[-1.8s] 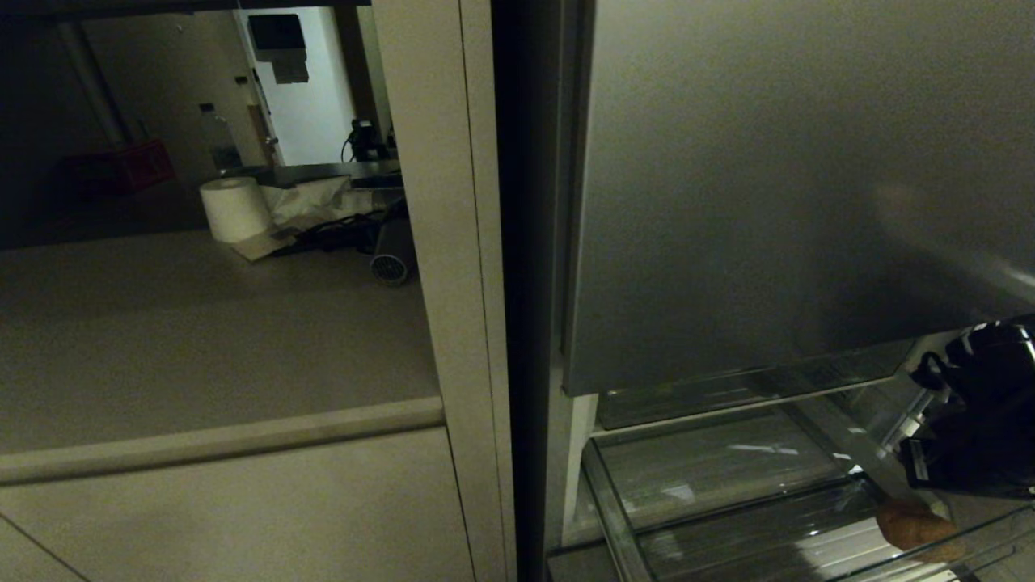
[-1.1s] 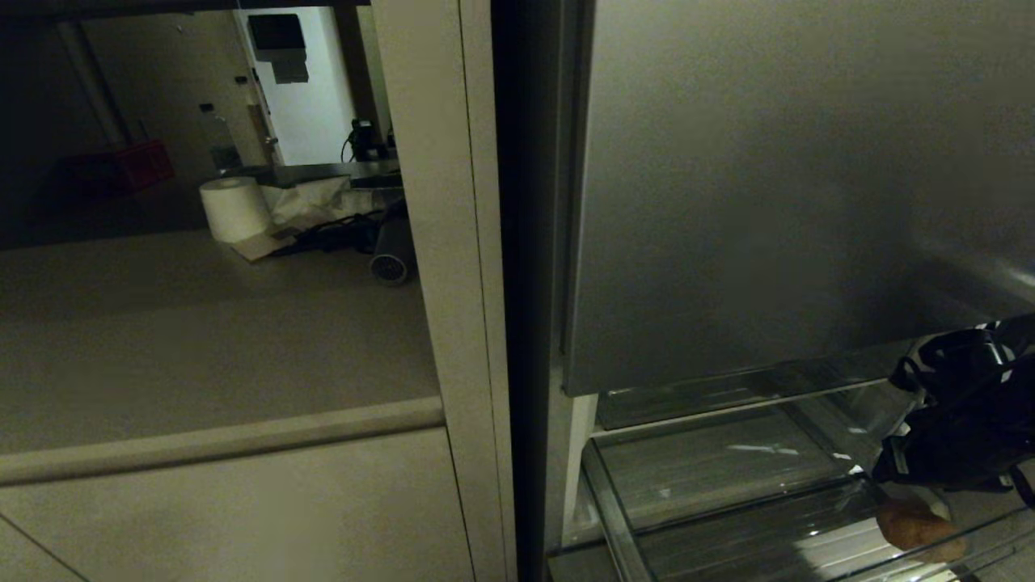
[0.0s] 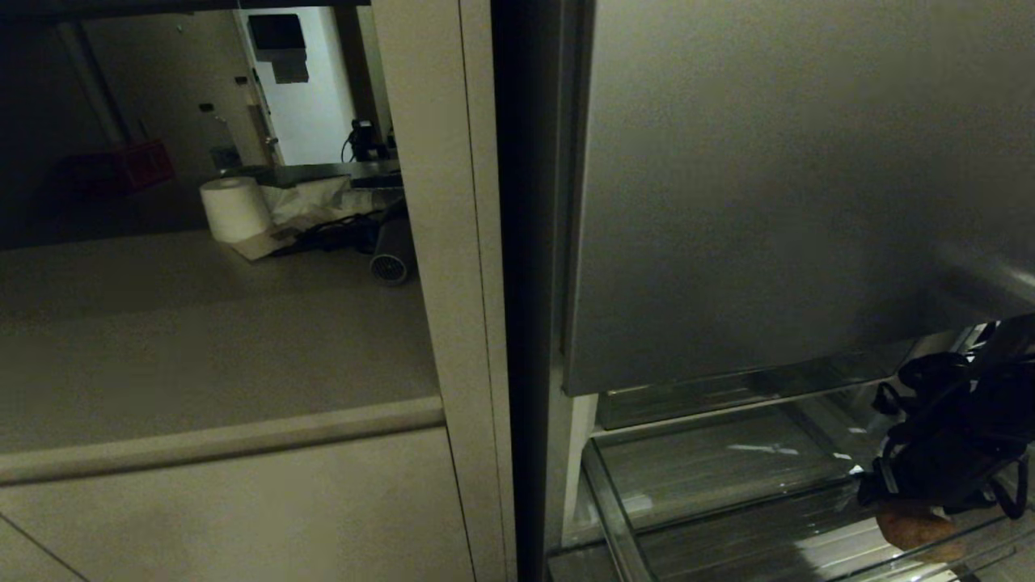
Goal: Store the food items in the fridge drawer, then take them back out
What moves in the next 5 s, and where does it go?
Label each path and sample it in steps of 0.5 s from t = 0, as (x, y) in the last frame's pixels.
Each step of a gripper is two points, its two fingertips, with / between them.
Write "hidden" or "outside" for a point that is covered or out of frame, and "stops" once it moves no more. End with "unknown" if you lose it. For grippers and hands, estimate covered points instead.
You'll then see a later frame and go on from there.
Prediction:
brown potato: (920, 530) (920, 530) (919, 530) (918, 530) (918, 530) (912, 524) (901, 514) (892, 494) (912, 486) (944, 472) (980, 483)
robot's right gripper: (861, 501)/(949, 510) (858, 503)/(948, 512) (857, 508)/(946, 518) (855, 511)/(945, 521) (873, 513)/(929, 519) (875, 507)/(928, 512) (863, 499)/(914, 504) (854, 474)/(903, 479) (866, 462)/(917, 467) (899, 446)/(956, 451) (937, 459)/(1000, 466)

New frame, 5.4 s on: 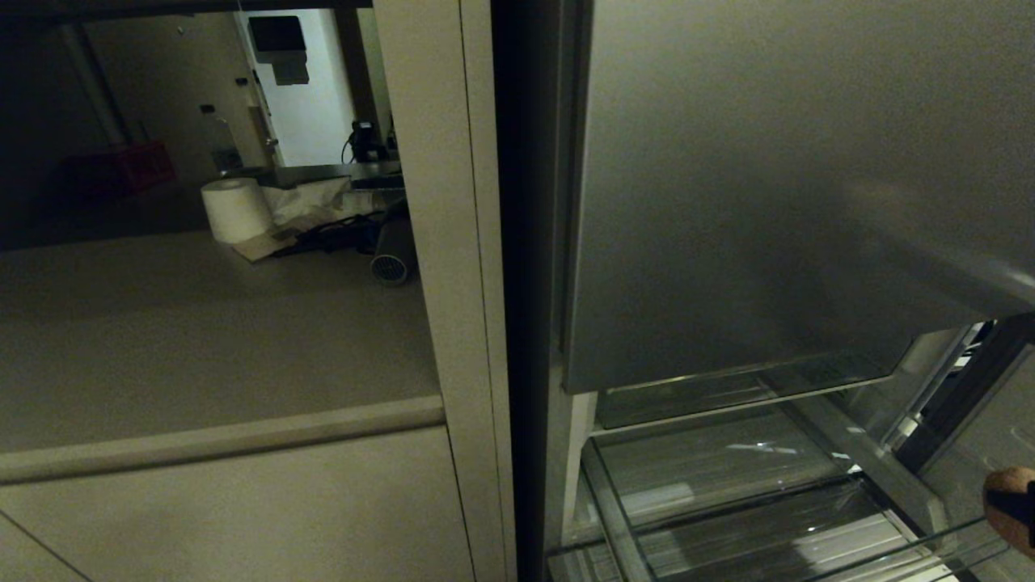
brown potato: (1025, 511) hidden hidden (1032, 572) hidden hidden hidden hidden hidden hidden hidden
clear plastic fridge drawer: (786, 511) (786, 511) (786, 511) (786, 511) (786, 511) (766, 481) (746, 451) (722, 423) (633, 411) (543, 398) (433, 401)
robot's right gripper: (1002, 496)/outside outside outside outside outside outside stops

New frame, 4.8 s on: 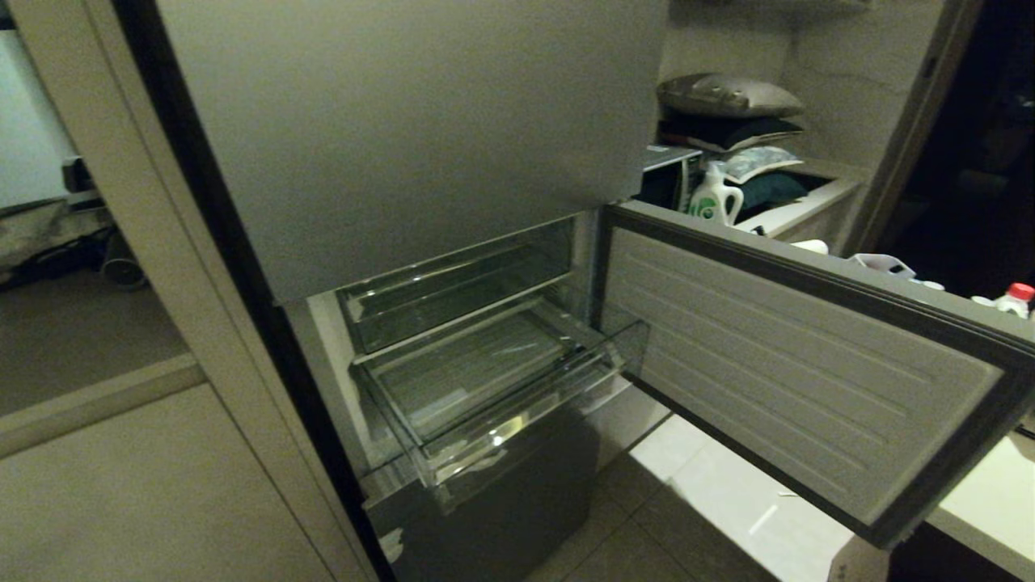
brown potato: hidden hidden hidden hidden hidden hidden hidden (1032, 438) (1025, 444) (1014, 456) (1007, 464)
clear plastic fridge drawer: (490, 391) (367, 413) (322, 424) stops
robot's right gripper: outside outside outside outside outside outside outside outside (1022, 425)/outside (1004, 435)/outside (1015, 432)/outside

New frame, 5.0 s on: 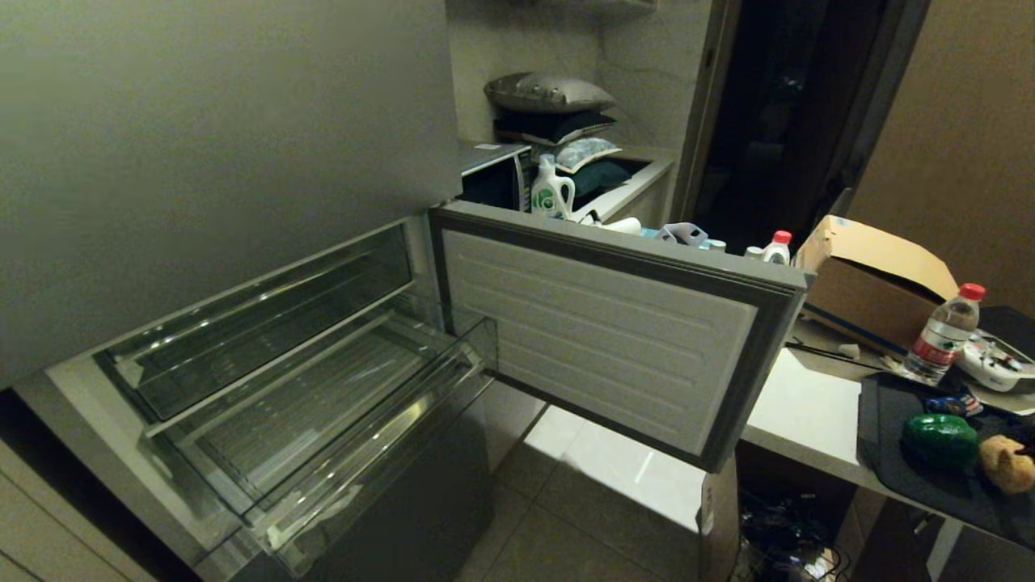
clear plastic fridge drawer: (322, 424) (322, 424) (322, 424) (322, 424) (328, 423) (351, 419) (423, 405) (559, 394) (703, 410) (756, 417) (757, 417)
robot's right gripper: (1015, 432)/outside outside (1017, 461)/(1019, 461) outside outside outside outside outside outside outside outside

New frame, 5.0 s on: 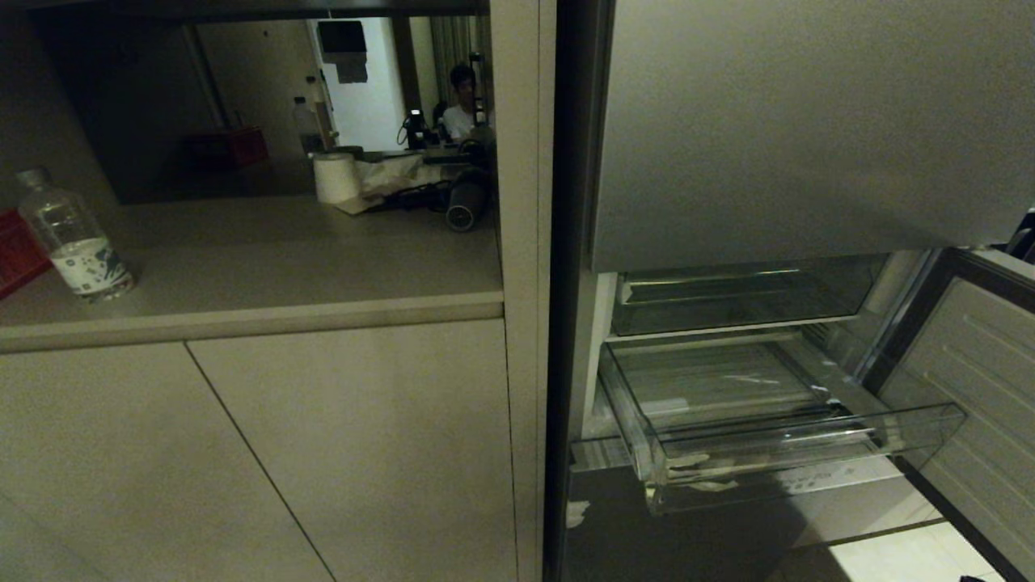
clear plastic fridge drawer: (757, 417) (757, 417) (757, 417) (756, 415) (739, 390) (732, 378) (726, 367) (723, 362) (723, 362) (723, 362) (706, 358)
robot's right gripper: outside (869, 533)/(870, 533) (806, 502)/(807, 502) (772, 456)/(774, 456) (740, 407)/(741, 407) (705, 373)/(706, 373) (695, 361)/(696, 361) (740, 378)/(742, 378) (937, 447)/(939, 447) outside outside

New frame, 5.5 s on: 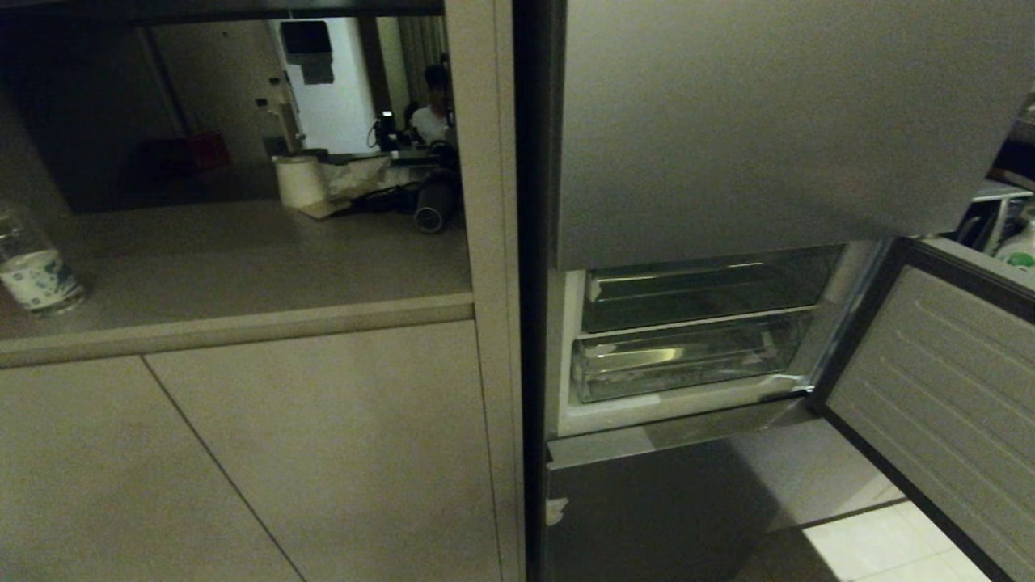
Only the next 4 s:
clear plastic fridge drawer: (689, 354) (548, 348) (421, 356) (392, 359) (393, 359) (393, 359) (389, 350) (384, 338) (378, 321)

